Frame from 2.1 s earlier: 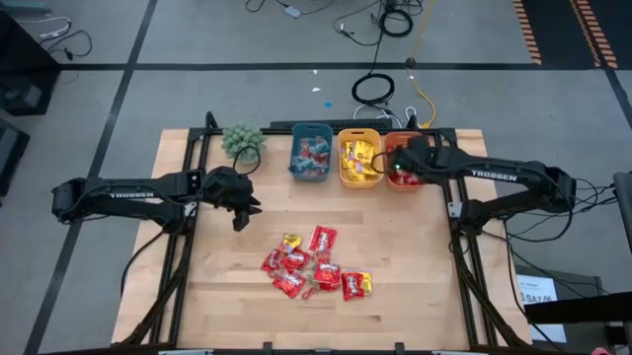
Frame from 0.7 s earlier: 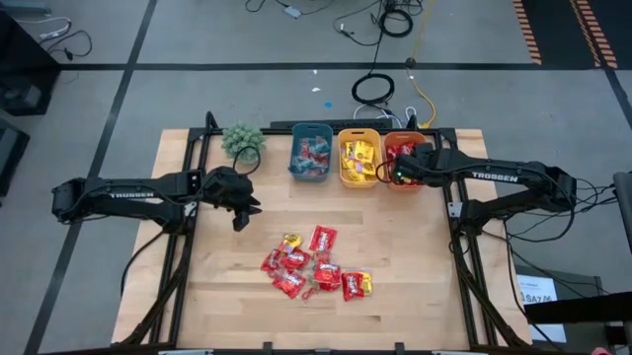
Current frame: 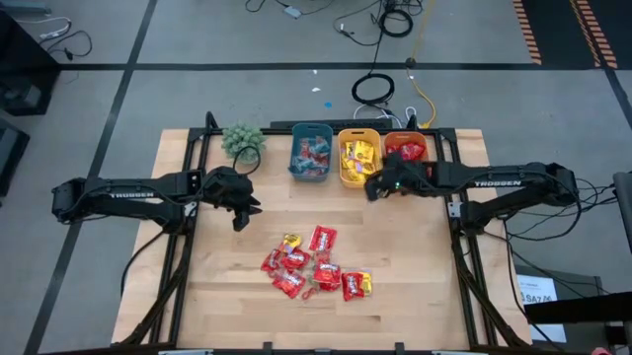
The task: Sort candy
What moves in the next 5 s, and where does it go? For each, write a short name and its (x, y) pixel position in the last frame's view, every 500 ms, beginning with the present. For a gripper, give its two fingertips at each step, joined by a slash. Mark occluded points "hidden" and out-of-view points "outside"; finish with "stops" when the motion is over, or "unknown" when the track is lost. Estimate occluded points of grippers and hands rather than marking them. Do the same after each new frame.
red Skittles packet: (322, 239) (322, 239) (322, 237) (349, 194) (385, 165) (400, 163) stops
yellow candy packet: (289, 243) (289, 243) (289, 243) (289, 243) (289, 243) (289, 243) (289, 243) (289, 243) (289, 243) (293, 242) (313, 232)
robot's left gripper: (261, 204)/(262, 211) (261, 204)/(262, 211) (260, 205)/(261, 211) (260, 204)/(262, 211) (261, 201)/(262, 208) (264, 198)/(266, 205) (263, 195)/(266, 208) (262, 198)/(266, 211) (274, 213)/(277, 228) (291, 233)/(295, 247) (313, 238)/(314, 241)
robot's right gripper: (367, 179)/(378, 174) (329, 228)/(333, 215) (326, 236)/(327, 232) (333, 191)/(333, 191) (405, 151)/(405, 151) (406, 168)/(413, 168) (413, 180)/(425, 180) (414, 197)/(423, 196) (408, 215)/(415, 211) (403, 228)/(408, 222) (397, 247)/(403, 240)

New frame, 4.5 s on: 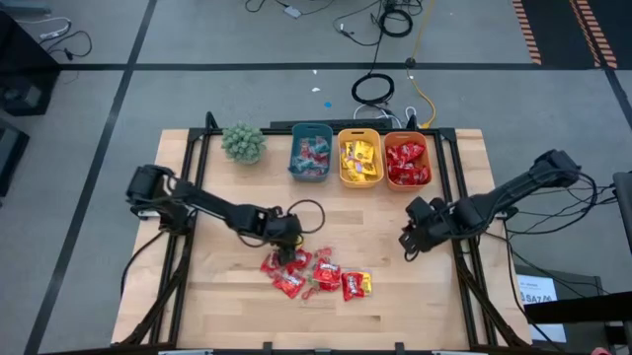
yellow candy packet: (293, 242) (313, 232) (335, 199) (356, 159) (363, 149) (364, 151) (365, 157) stops
robot's left gripper: (291, 233)/(295, 247) (313, 238)/(314, 241) (336, 202)/(337, 204) (360, 163)/(361, 165) (359, 148)/(364, 154) (374, 143)/(378, 150) stops
robot's right gripper: (403, 228)/(408, 222) (397, 247)/(403, 240) (397, 267)/(402, 260) (393, 270)/(398, 263) (389, 264)/(395, 259) stops

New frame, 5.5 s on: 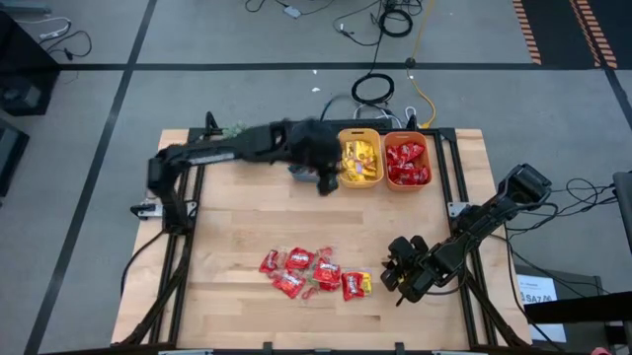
red Skittles packet: (270, 261) (270, 261) (270, 261) (271, 261) hidden (275, 241) (308, 206) (350, 186) (389, 175) (407, 172) (408, 173)
robot's left gripper: (342, 160)/(345, 170) (294, 224)/(299, 233) (265, 246)/(268, 255) (273, 251)/(276, 260) (269, 255)/(273, 264) (268, 254)/(268, 255) (303, 207)/(303, 207) (384, 162)/(385, 164) (403, 148)/(406, 156) (376, 147)/(379, 155) (343, 155)/(347, 163)
robot's right gripper: (382, 263)/(388, 257) (376, 261)/(382, 256) (372, 264)/(378, 259) (373, 264)/(378, 259) (373, 265)/(378, 259) (373, 265)/(378, 259) (373, 264)/(378, 258) (371, 259)/(377, 254) (369, 257)/(375, 253) (369, 257)/(375, 253) (370, 263)/(375, 257)

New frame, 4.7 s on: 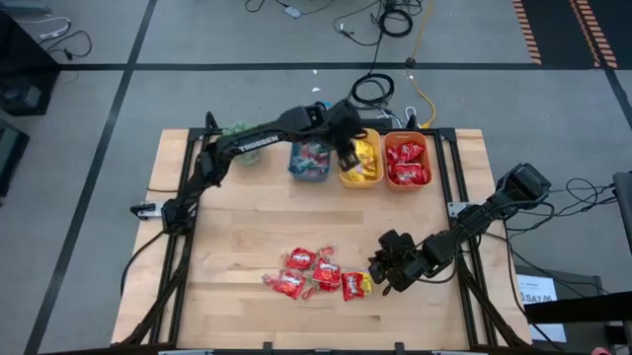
yellow candy packet: (363, 283) (363, 283) (363, 283) (363, 283) (363, 283) hidden hidden hidden (349, 154) stops
robot's left gripper: (351, 142)/(355, 150) (345, 172)/(349, 180) (311, 211)/(315, 219) (262, 228)/(265, 236) (265, 230)/(265, 239) (263, 233)/(261, 242) (267, 221)/(265, 230) (267, 216)/(266, 224) (268, 205)/(268, 212) stops
robot's right gripper: (368, 258)/(374, 253) (371, 267)/(376, 261) (371, 271)/(375, 265) (361, 276)/(362, 267) (365, 279)/(366, 270) (361, 288)/(365, 275) (372, 256)/(372, 256) (364, 179)/(364, 179) (362, 145)/(366, 142) (363, 140)/(373, 133) (361, 139)/(371, 131)

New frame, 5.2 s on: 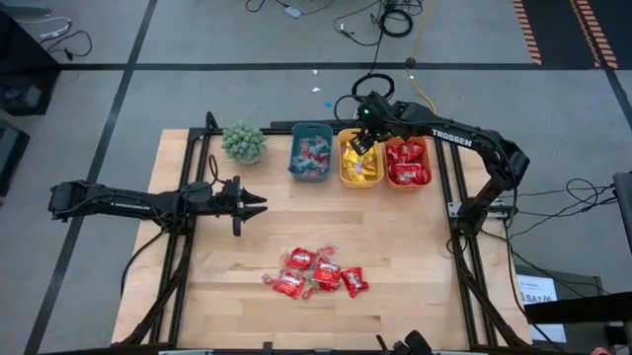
clear-wrapped red candy: (327, 250) (327, 250) (327, 250) (327, 250) (327, 250) (327, 250) hidden hidden (305, 147) (305, 151) (304, 155)
robot's right gripper: (361, 139)/(371, 131) (360, 138)/(371, 131) (356, 135)/(366, 128) (339, 165)/(346, 156) (348, 202)/(358, 191) (333, 243)/(334, 226) (327, 257)/(327, 247) (317, 209)/(317, 209) (305, 147)/(305, 146) (304, 145)/(312, 134) (316, 153)/(327, 139)

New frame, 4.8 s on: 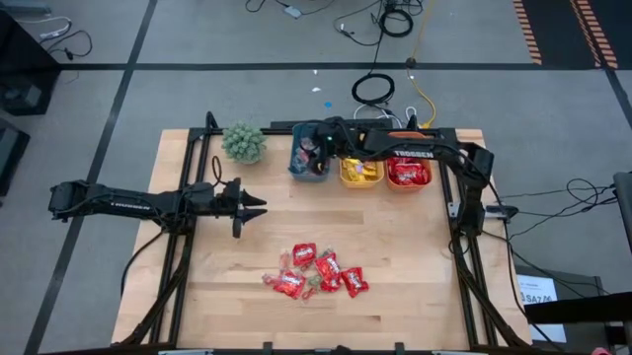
red Skittles packet: (304, 254) (304, 254) (304, 254) (305, 249) (306, 230) (355, 177) (397, 154) (404, 152) (400, 156) stops
robot's right gripper: (306, 152)/(316, 137) (321, 178)/(328, 164) (307, 238)/(306, 224) (309, 257)/(309, 246) (309, 228)/(309, 227) (358, 177)/(358, 177) (408, 146)/(412, 145) (406, 133)/(420, 126) (391, 161)/(401, 153) (403, 194)/(413, 190) (397, 204)/(408, 202)

